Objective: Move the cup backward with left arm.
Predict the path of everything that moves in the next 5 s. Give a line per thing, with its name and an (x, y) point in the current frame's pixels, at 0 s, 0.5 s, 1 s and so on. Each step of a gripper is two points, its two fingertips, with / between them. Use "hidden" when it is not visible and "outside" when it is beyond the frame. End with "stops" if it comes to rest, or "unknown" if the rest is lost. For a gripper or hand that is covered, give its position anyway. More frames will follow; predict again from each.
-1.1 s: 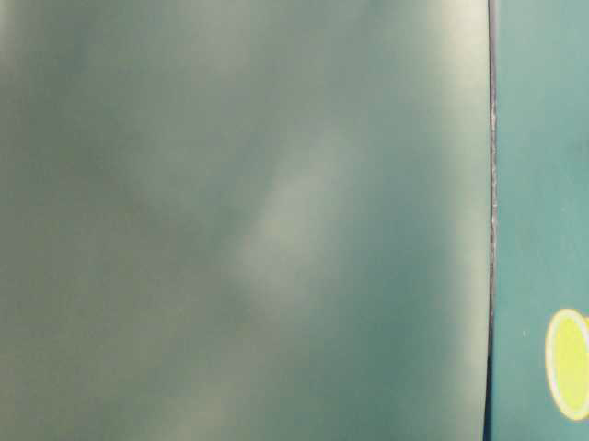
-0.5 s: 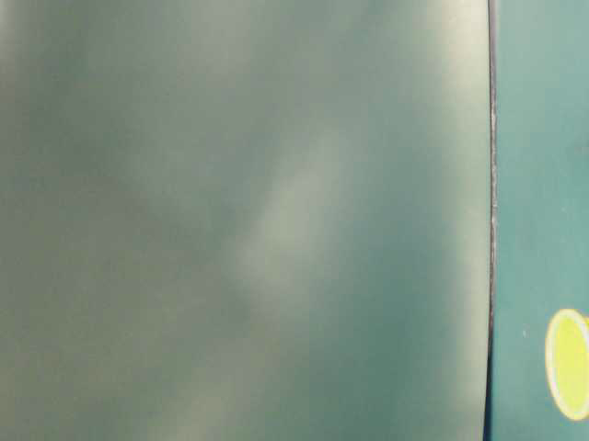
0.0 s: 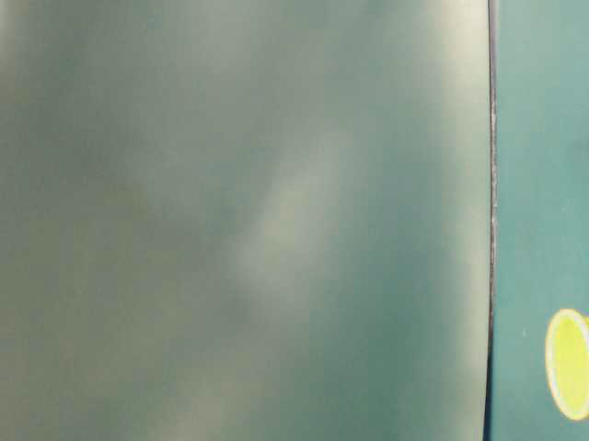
yellow plastic cup: (572, 364) (572, 364) (572, 364) (573, 360) (576, 343) (576, 337) (567, 331) (551, 335) (502, 322) (478, 323) (462, 333)
black robot gripper: outside outside (578, 397)/(587, 421) (581, 380)/(587, 403) (587, 354)/(587, 374) (582, 344)/(587, 361) (570, 337)/(587, 349) (555, 337)/(587, 330) (502, 314)/(523, 308) (481, 314)/(493, 308) (466, 321)/(476, 317)

